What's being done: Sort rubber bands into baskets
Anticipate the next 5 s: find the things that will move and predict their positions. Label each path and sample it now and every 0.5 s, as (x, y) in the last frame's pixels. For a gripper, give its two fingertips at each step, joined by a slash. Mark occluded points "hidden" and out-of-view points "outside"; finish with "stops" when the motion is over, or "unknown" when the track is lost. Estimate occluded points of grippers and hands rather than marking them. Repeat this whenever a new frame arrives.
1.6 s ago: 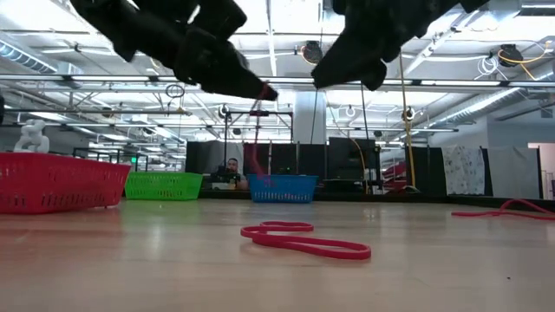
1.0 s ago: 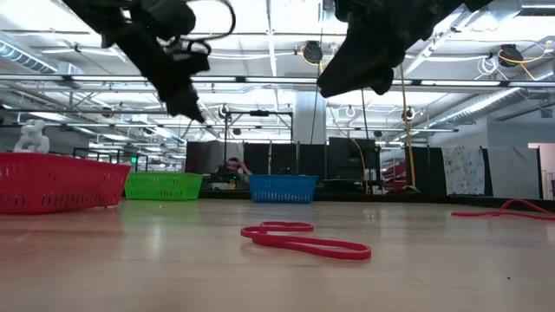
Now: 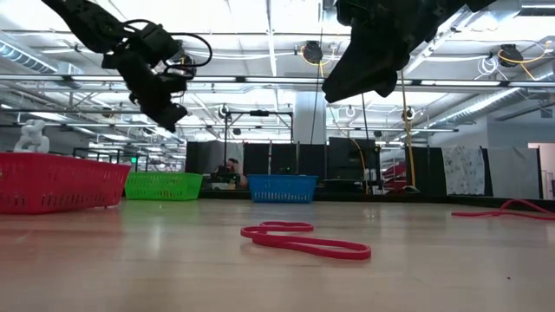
red rubber band: (304, 240) (304, 240) (304, 240) (304, 240) (304, 240) (304, 240) (303, 240) (245, 146) (198, 90) (190, 123) (182, 156)
robot's left gripper: (175, 132)/(175, 132) (171, 156)/(172, 157) (161, 160)/(167, 165) (206, 135)/(204, 124) (244, 108)/(212, 94) (278, 189)/(222, 182) (254, 254)/(208, 261) (236, 126)/(235, 126) (203, 65)/(203, 65) (167, 114)/(167, 114) (172, 146)/(172, 146)
robot's right gripper: (324, 91)/(326, 99) (324, 91)/(326, 99) (324, 92)/(327, 100) (324, 92)/(327, 100) (324, 92)/(327, 101) (334, 80)/(337, 91) (341, 69)/(343, 81) stops

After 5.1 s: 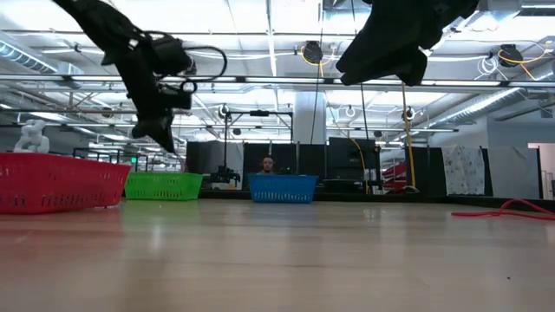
red rubber band: hidden hidden hidden hidden hidden hidden (6, 106) (106, 106) (175, 134) hidden hidden
robot's left gripper: (172, 152)/(172, 152) (172, 164)/(170, 168) (175, 147)/(172, 152) (123, 60)/(91, 27) outside outside outside (168, 65)/(168, 65) (181, 117)/(181, 117) (161, 164)/(161, 164) (163, 166)/(161, 170)

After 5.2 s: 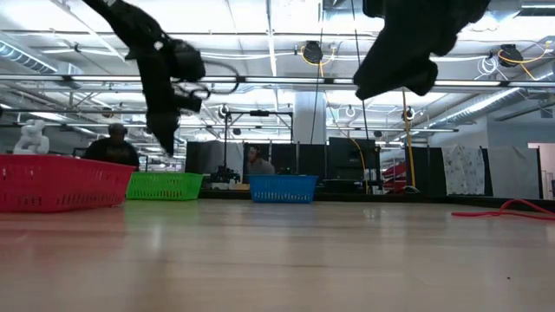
red rubber band: hidden hidden hidden hidden hidden (475, 106) (404, 88) (404, 87) (349, 93) (295, 99) (240, 106)
robot's left gripper: (171, 153)/(171, 157) (220, 85)/(211, 74) outside (244, 24)/(214, 17) (248, 15)/(218, 7) outside (373, 18)/(367, 5) (374, 45)/(371, 47) (373, 53)/(371, 54) (355, 67)/(355, 67) (238, 89)/(238, 89)
robot's right gripper: (355, 84)/(357, 95) (541, 58)/(521, 91) outside outside outside (500, 73)/(500, 73) (409, 54)/(409, 54) (392, 47)/(392, 47) (392, 48)/(392, 48) (396, 50)/(393, 60) (384, 71)/(384, 78)

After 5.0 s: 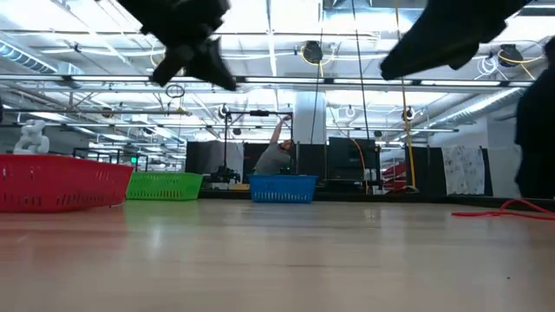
red rubber band: (240, 106) (182, 143) (165, 160) hidden hidden hidden hidden hidden hidden hidden hidden
red rubber band: (508, 211) (508, 211) (508, 211) (508, 211) (508, 211) (508, 211) (509, 211) (477, 188) (442, 143) (433, 126) (434, 124)
robot's left gripper: (238, 89)/(238, 89) (176, 113)/(176, 113) (160, 150)/(160, 151) (156, 152)/(154, 158) (199, 142)/(198, 142) (238, 79)/(222, 67) (262, 54)/(239, 39) (328, 106)/(318, 95) (368, 97)/(369, 94) (406, 89)/(419, 82) (414, 96)/(425, 91)
robot's right gripper: (384, 71)/(384, 78) (378, 76)/(380, 79) (381, 85)/(383, 87) (396, 103)/(398, 104) (466, 159)/(465, 156) (518, 190)/(517, 186) (531, 221)/(529, 217) (479, 184)/(479, 184) (421, 120)/(421, 120) (421, 107)/(421, 107) (418, 95)/(418, 96)

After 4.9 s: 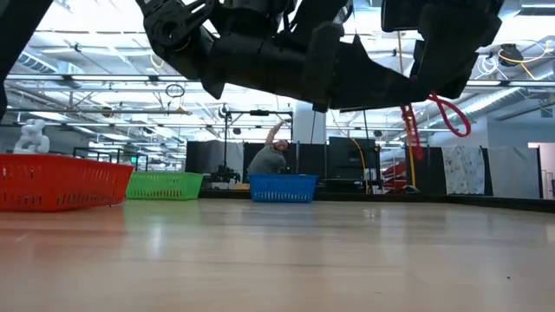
red rubber band: (434, 124) (434, 127) (345, 140) (249, 126) (191, 117) hidden hidden hidden hidden hidden hidden
robot's left gripper: (411, 97)/(425, 92) (418, 96)/(418, 96) (348, 116)/(348, 116) (222, 103)/(222, 104) (187, 115)/(187, 115) (163, 160)/(163, 160) (162, 154)/(164, 158) (191, 107)/(191, 98) (189, 38)/(177, 19) (184, 83)/(178, 68) (184, 92)/(181, 82)
robot's right gripper: (418, 96)/(418, 96) (419, 94)/(418, 97) (443, 111)/(436, 123) (402, 101)/(398, 113) (391, 97)/(388, 107) (397, 92)/(392, 102) (395, 91)/(393, 102) (384, 90)/(386, 102) (382, 25)/(383, 35) (408, 64)/(407, 69) (423, 116)/(423, 116)

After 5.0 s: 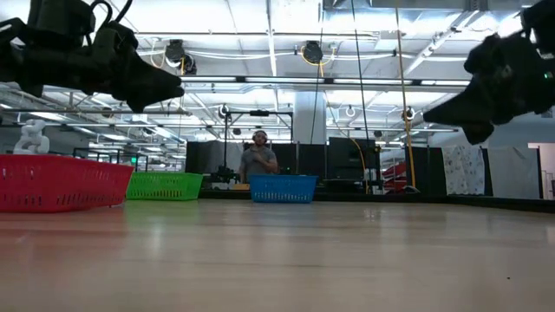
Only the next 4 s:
robot's left gripper: (184, 92)/(181, 82) (184, 66)/(177, 52) (185, 76)/(185, 65) (184, 91)/(185, 83) stops
robot's right gripper: (423, 116)/(423, 116) (436, 116)/(436, 116) (438, 94)/(438, 94) stops

